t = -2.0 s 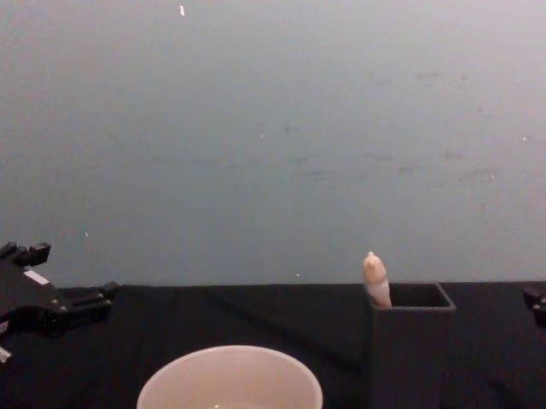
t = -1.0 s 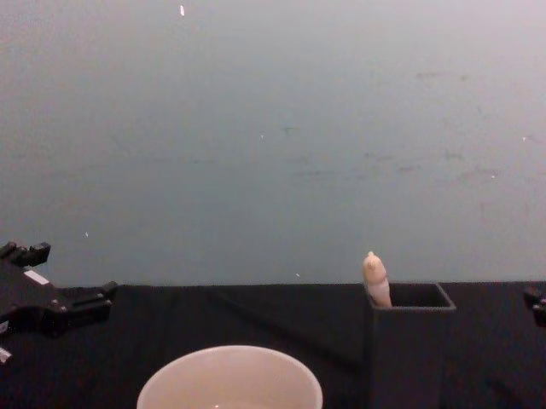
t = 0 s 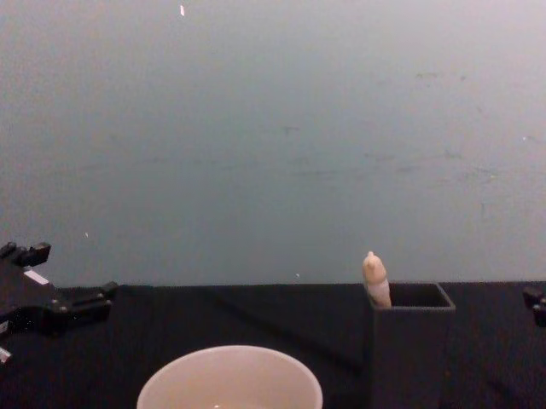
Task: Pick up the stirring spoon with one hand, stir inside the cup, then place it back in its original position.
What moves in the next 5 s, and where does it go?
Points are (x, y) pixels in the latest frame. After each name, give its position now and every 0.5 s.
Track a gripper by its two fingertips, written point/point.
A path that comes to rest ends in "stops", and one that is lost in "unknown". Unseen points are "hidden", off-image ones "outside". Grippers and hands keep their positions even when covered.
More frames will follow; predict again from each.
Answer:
robot's right gripper: (533, 296)/outside (532, 287)/outside (506, 275)/outside (442, 300)/(490, 261) (377, 306)/(429, 268) (341, 293)/(398, 261) (335, 286)/(393, 257) (332, 290)/(391, 262) (336, 287)/(384, 264) (351, 280)/(372, 270) (357, 278)/(369, 272)

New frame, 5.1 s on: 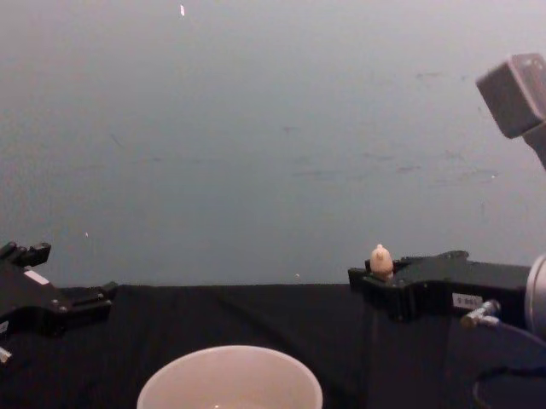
metal spoon with beige handle: (383, 329) (386, 322) (393, 285) (400, 248) (392, 210) (375, 181) (313, 208) (265, 282) (236, 330) (236, 341) (250, 344)
robot's right gripper: (357, 278)/(369, 272) (363, 267)/(375, 261) (369, 233)/(381, 228) (377, 190)/(390, 186) (388, 116)/(402, 114) (367, 97)/(381, 95) (289, 124)/(303, 122) (236, 206)/(251, 200) (208, 257)/(223, 250) (210, 270)/(225, 263) (226, 275)/(240, 269)

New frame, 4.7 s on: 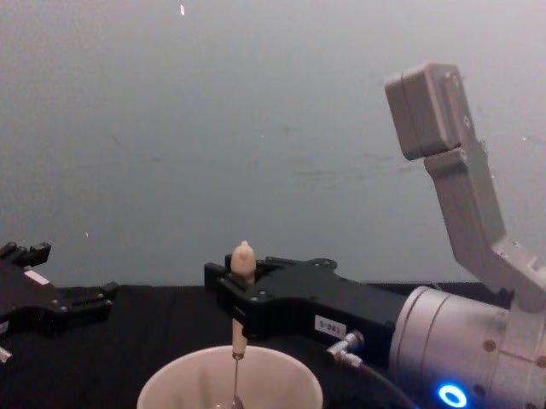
metal spoon with beige handle: (239, 343) (258, 344) (268, 352) (251, 366) (227, 359) (244, 339) (269, 341) (260, 356) (248, 361) (258, 351) (268, 342)
robot's right gripper: (215, 273)/(230, 266) (235, 271)/(250, 265) (249, 280)/(263, 274) (223, 293)/(239, 285) (197, 284)/(213, 277) (220, 266)/(235, 260) (250, 267)/(265, 261) (242, 283)/(257, 276) (207, 290)/(223, 283) (208, 273)/(224, 267) (244, 267)/(258, 262)

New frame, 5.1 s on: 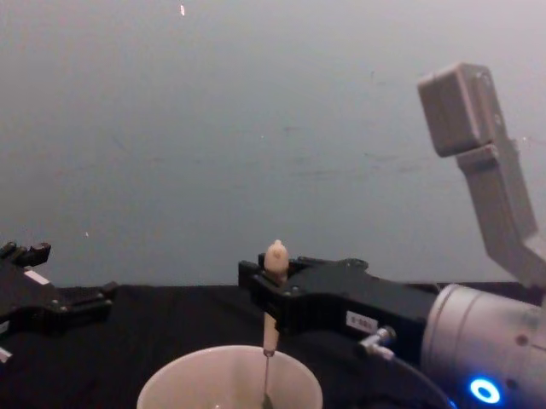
metal spoon with beige handle: (270, 340) (257, 364) (234, 373) (225, 350) (247, 337) (285, 289) (334, 215) (383, 141) (427, 172) (425, 204) (416, 251)
robot's right gripper: (249, 271)/(263, 266) (249, 295)/(264, 288) (207, 296)/(224, 289) (197, 279)/(213, 273) (231, 267)/(246, 262) (238, 241)/(253, 237) (275, 126)/(290, 126) (376, 58)/(390, 60) (425, 90)/(440, 90) (415, 121)/(431, 120) (402, 178)/(417, 176)

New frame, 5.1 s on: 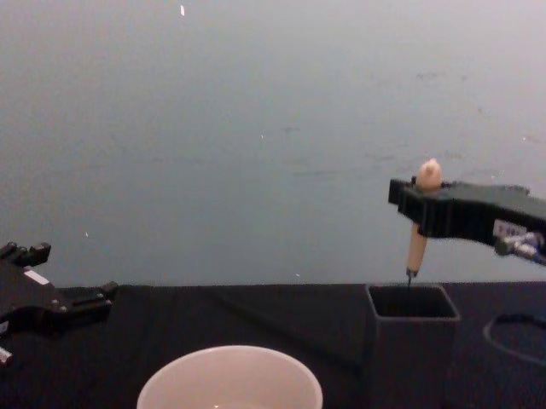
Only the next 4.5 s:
metal spoon with beige handle: (414, 261) (404, 286) (404, 287) (400, 294) (393, 305) (386, 316) (383, 320) stops
robot's right gripper: (400, 187)/(415, 185) (387, 217)/(402, 215) (386, 221)/(401, 218) (374, 220)/(409, 215) (357, 223)/(424, 213) (358, 215)/(432, 205) (449, 177)/(522, 171) (469, 267)/(540, 255) (467, 296)/(537, 282) (467, 293)/(537, 280)

